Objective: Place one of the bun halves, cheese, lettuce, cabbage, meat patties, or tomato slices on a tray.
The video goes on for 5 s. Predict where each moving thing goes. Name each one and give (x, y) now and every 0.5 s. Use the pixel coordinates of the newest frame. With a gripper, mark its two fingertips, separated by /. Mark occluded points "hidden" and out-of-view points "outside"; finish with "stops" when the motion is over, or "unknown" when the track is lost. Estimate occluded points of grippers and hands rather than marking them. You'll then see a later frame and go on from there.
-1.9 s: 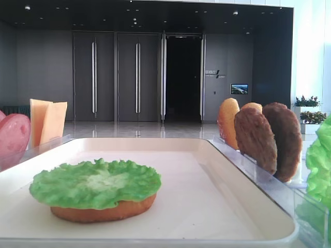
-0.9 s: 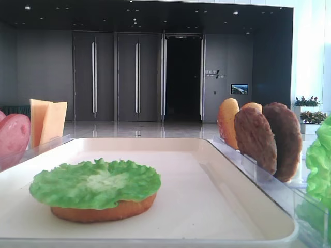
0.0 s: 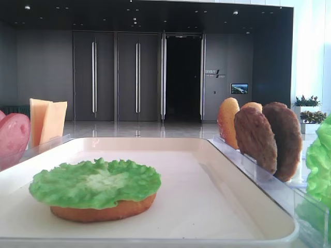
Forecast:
red tomato slice: (10, 143) (10, 143) (10, 143) (10, 143) (10, 143) (10, 143) (9, 143) (10, 103) (0, 49) hidden (42, 14)
robot's left gripper: outside (3, 59)/(45, 52) (16, 68)/(60, 60) (15, 110)/(59, 105) (8, 124)/(51, 121) (11, 129)/(43, 128) (19, 128)/(24, 128) (20, 81)/(24, 81) outside outside outside

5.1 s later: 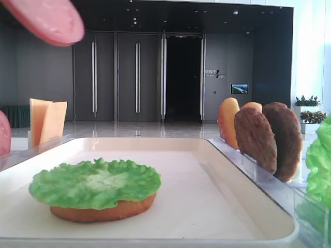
red tomato slice: (42, 14) (72, 37) (91, 70) (101, 111) (105, 129) (105, 129) (112, 140) (111, 148) (107, 153) (104, 159) (100, 165)
robot's left gripper: outside (79, 20)/(83, 13) (83, 71)/(86, 65) (95, 121)/(98, 115) (91, 130)/(94, 124) (92, 127)/(95, 122) (99, 133)/(102, 127) (94, 137)/(97, 131) (93, 147)/(96, 141) (90, 160)/(102, 138) (82, 173)/(110, 122)

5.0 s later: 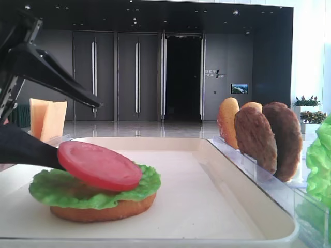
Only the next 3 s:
red tomato slice: (99, 166) (95, 175) (94, 178) stops
robot's left gripper: (81, 171)/(110, 120) (44, 163)/(83, 116) outside/(36, 27) outside stops

